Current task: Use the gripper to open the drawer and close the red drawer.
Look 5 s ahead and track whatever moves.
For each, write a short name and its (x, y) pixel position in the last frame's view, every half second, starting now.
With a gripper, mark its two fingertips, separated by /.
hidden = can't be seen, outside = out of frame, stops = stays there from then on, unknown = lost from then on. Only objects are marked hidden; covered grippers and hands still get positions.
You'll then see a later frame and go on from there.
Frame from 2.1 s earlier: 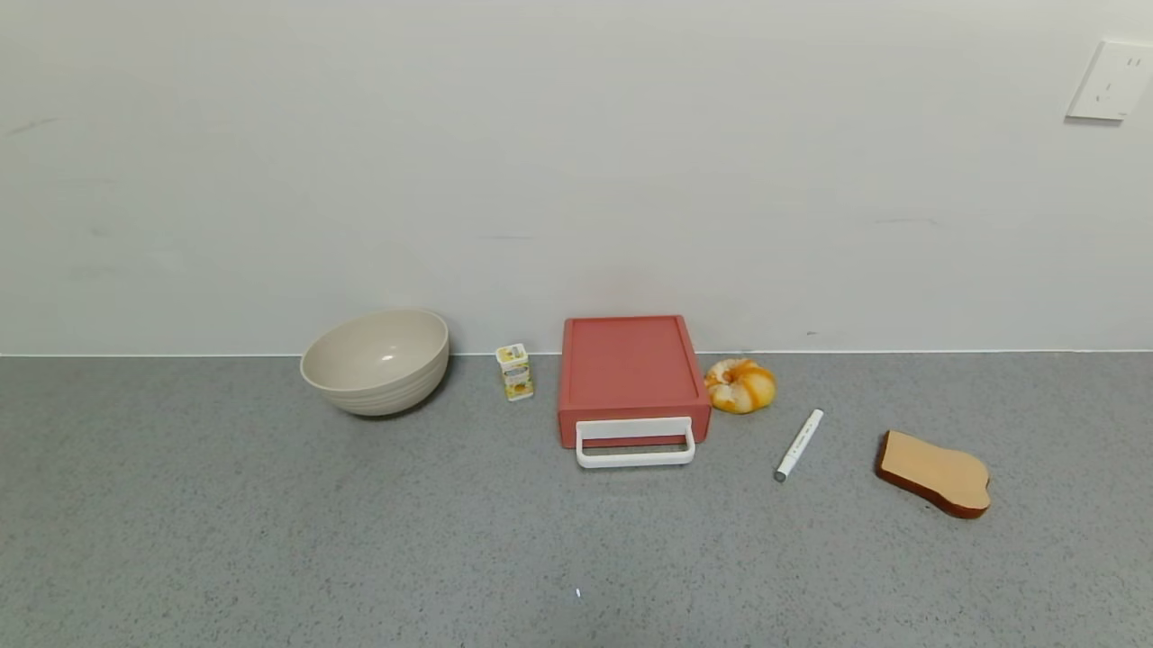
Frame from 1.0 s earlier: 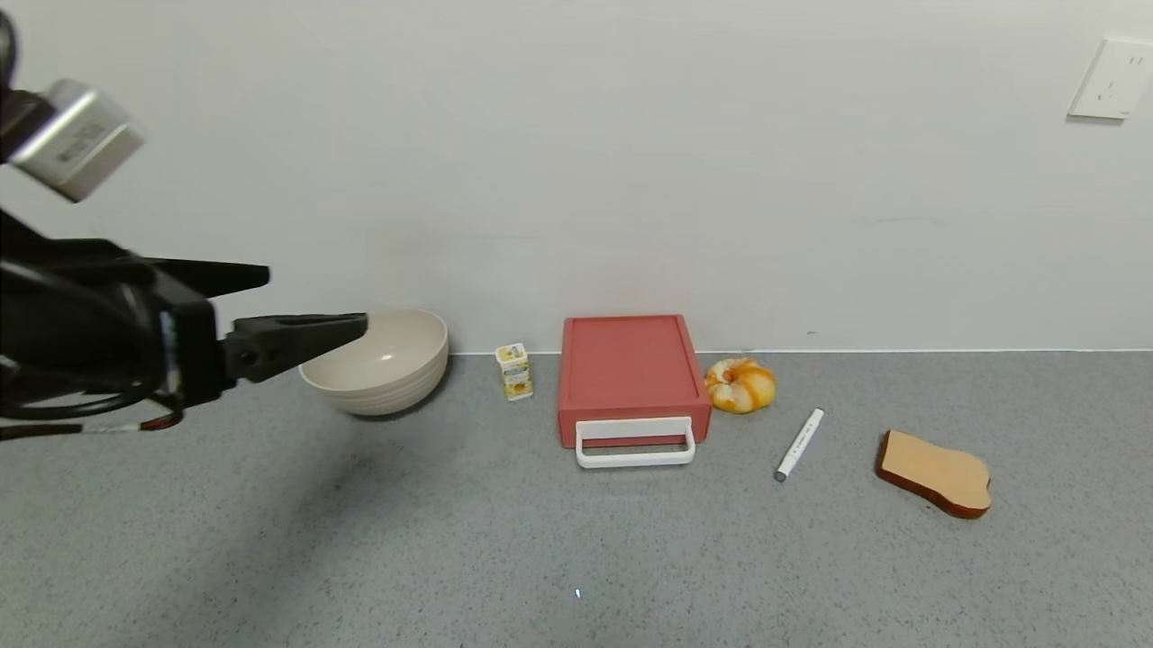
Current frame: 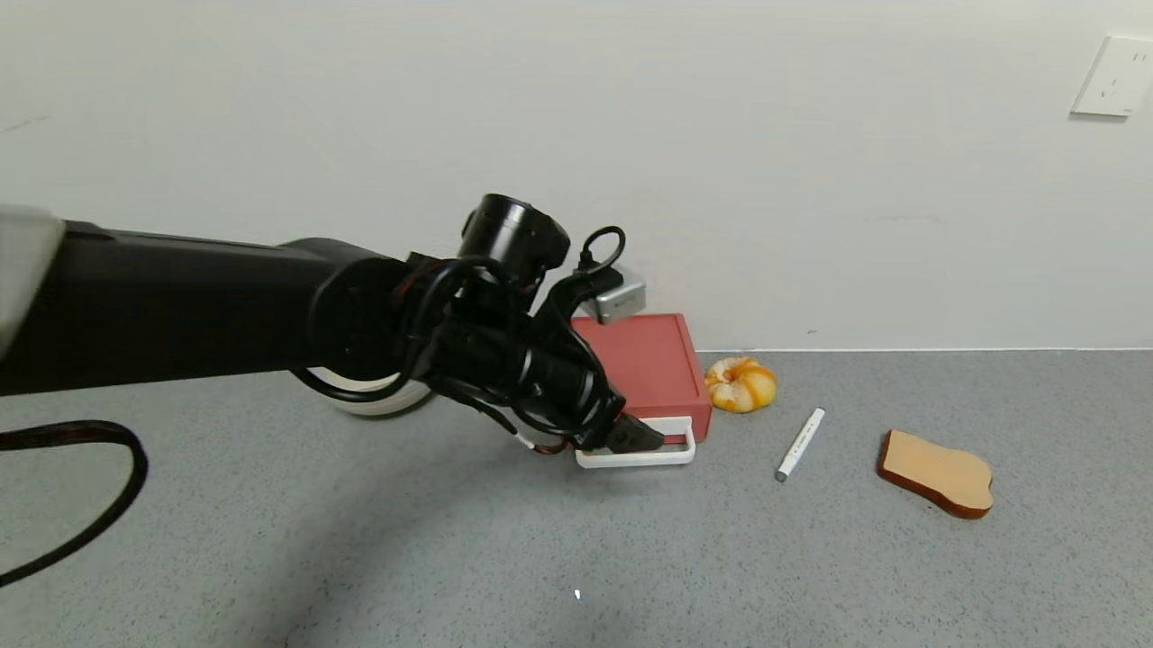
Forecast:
red drawer with white handle: (632, 391) (632, 391) (632, 391) (632, 391) (633, 392) (633, 396) (634, 400) (635, 408) (636, 420) (637, 433) (639, 448)
robot's left gripper: (596, 382)/(655, 439) (644, 437)/(700, 498) (650, 452)/(704, 509) (656, 446)/(710, 500) (660, 449)/(712, 503) (659, 457)/(711, 511) (660, 473)/(714, 527) (662, 489)/(721, 543) (663, 510)/(723, 569) (661, 526)/(726, 587) (661, 548)/(729, 613)

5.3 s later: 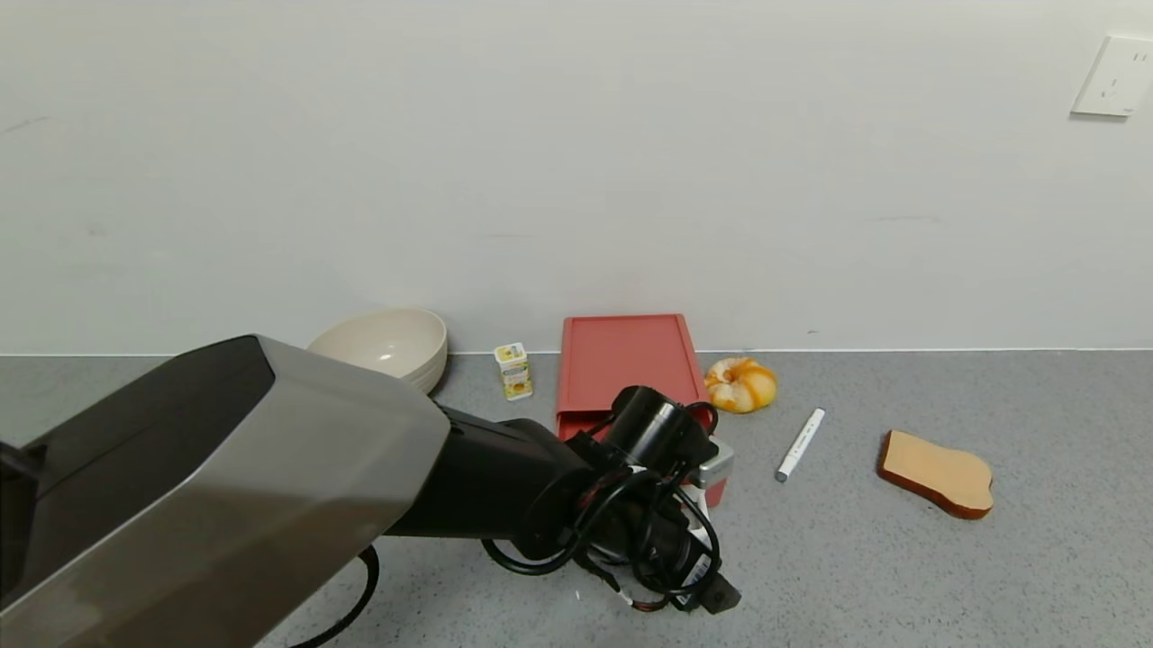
red drawer with white handle: (640, 455) (641, 471) (643, 486) (645, 499) stops
robot's left gripper: (663, 554)/(732, 621) (665, 567)/(739, 634) (663, 588)/outside (670, 598)/outside (672, 610)/outside (669, 618)/outside (671, 593)/outside (640, 505)/(734, 571) (539, 431)/(628, 476) (494, 415)/(579, 446) (487, 412)/(572, 442)

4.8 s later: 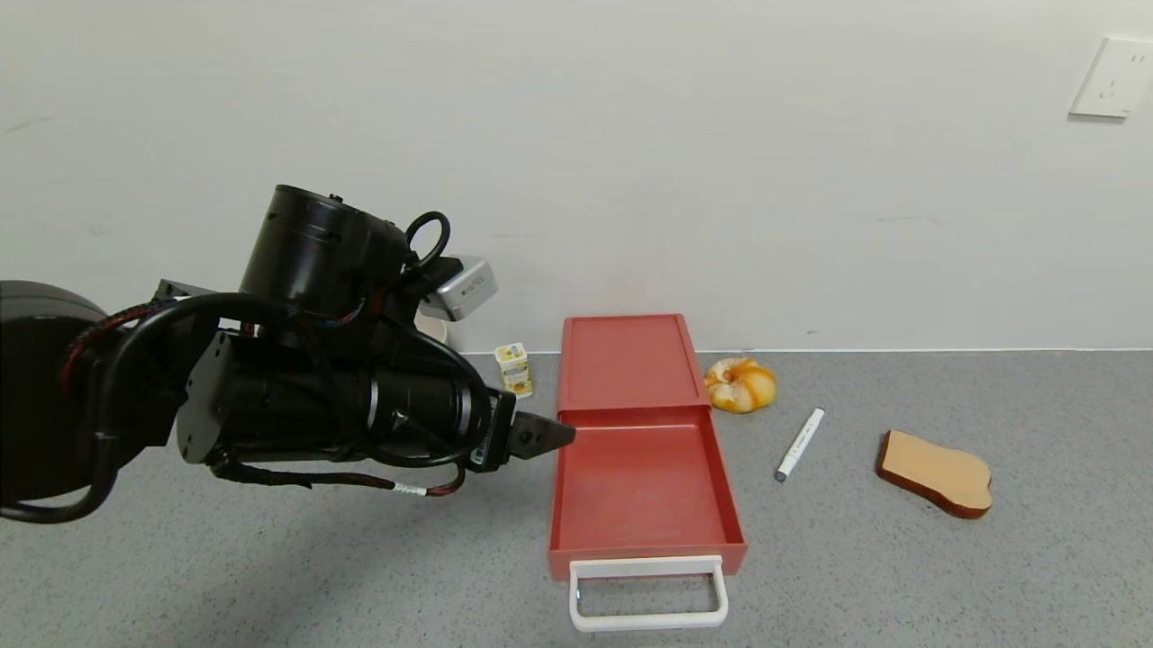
robot's left gripper: (487, 412)/(572, 442) (487, 413)/(572, 440) (505, 444)/(605, 461) (531, 502)/(638, 524) (512, 574)/(623, 597) (521, 607)/(630, 617) (537, 606)/(641, 614) (544, 600)/(645, 607) (550, 597)/(649, 604) (558, 593)/(655, 596) (563, 582)/(658, 585)

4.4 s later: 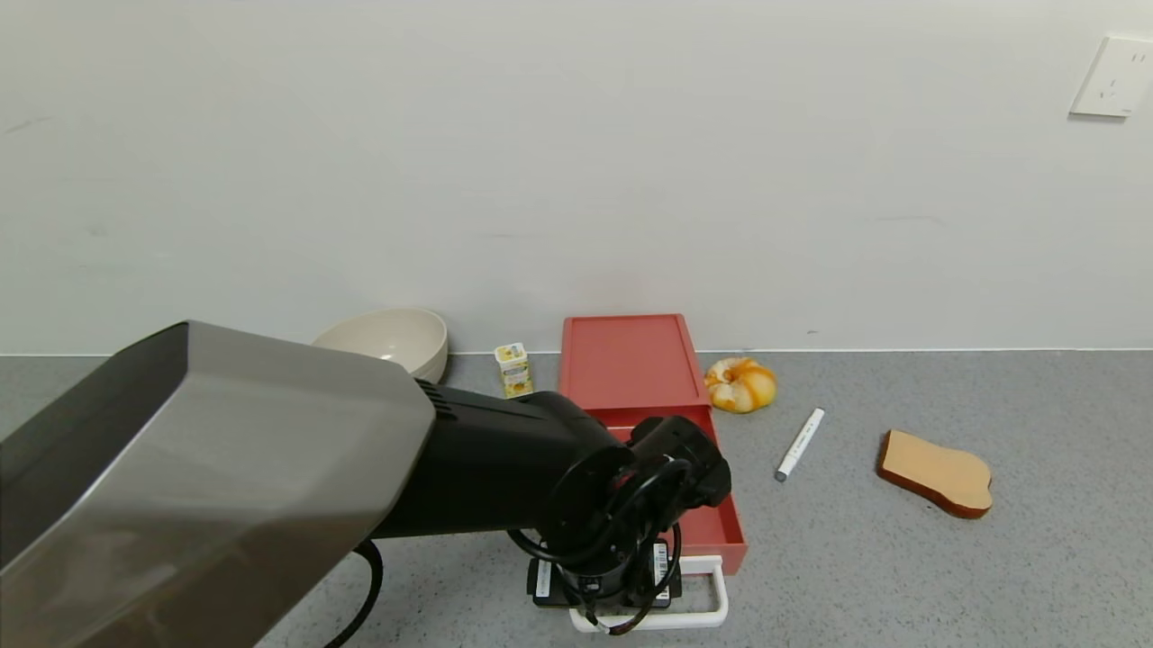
red drawer with white handle: (645, 502) (645, 498) (645, 495) (643, 483) (640, 465) (639, 452) (638, 438) (637, 426) (635, 415) (634, 405) (633, 396)
robot's left gripper: (557, 593)/(654, 597) (562, 586)/(658, 589) (566, 568)/(660, 569) (565, 551)/(656, 549) (564, 532)/(652, 529) (563, 511)/(649, 510) (564, 493)/(647, 492) (565, 474)/(645, 473) (567, 458)/(645, 459) (570, 439)/(646, 440) (572, 426)/(646, 427)

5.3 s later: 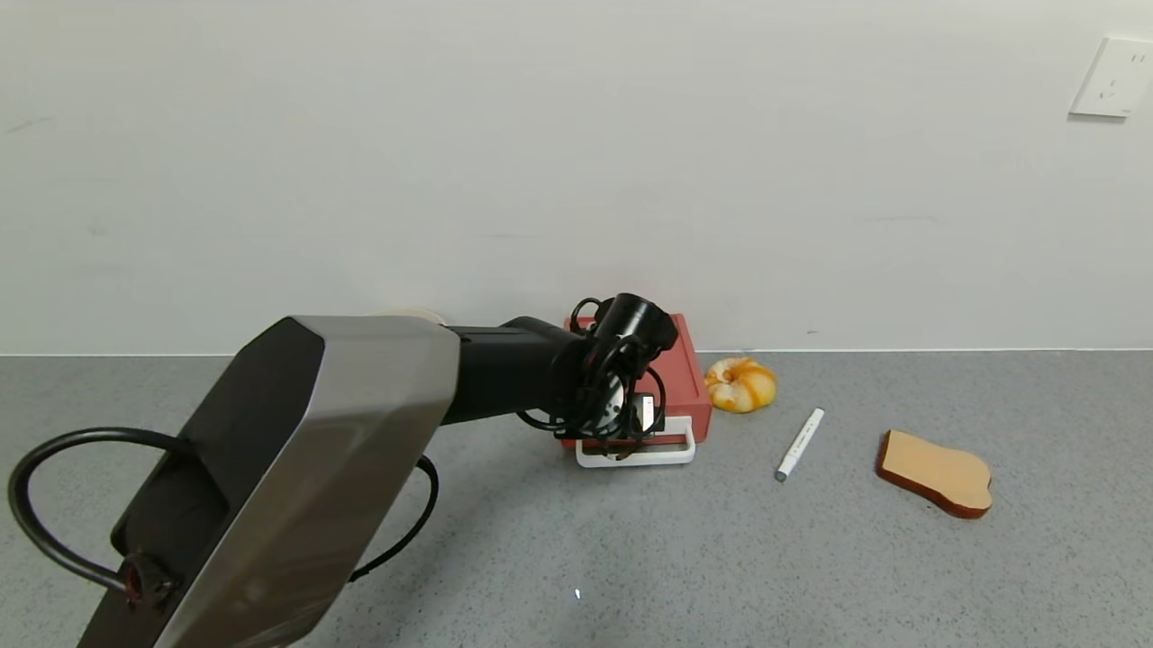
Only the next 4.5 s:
robot's left gripper: (573, 424)/(646, 426) (562, 427)/(637, 431) (518, 388)/(608, 396) (407, 279)/(518, 285) (247, 312)/(369, 330) outside/(73, 449) outside outside outside outside

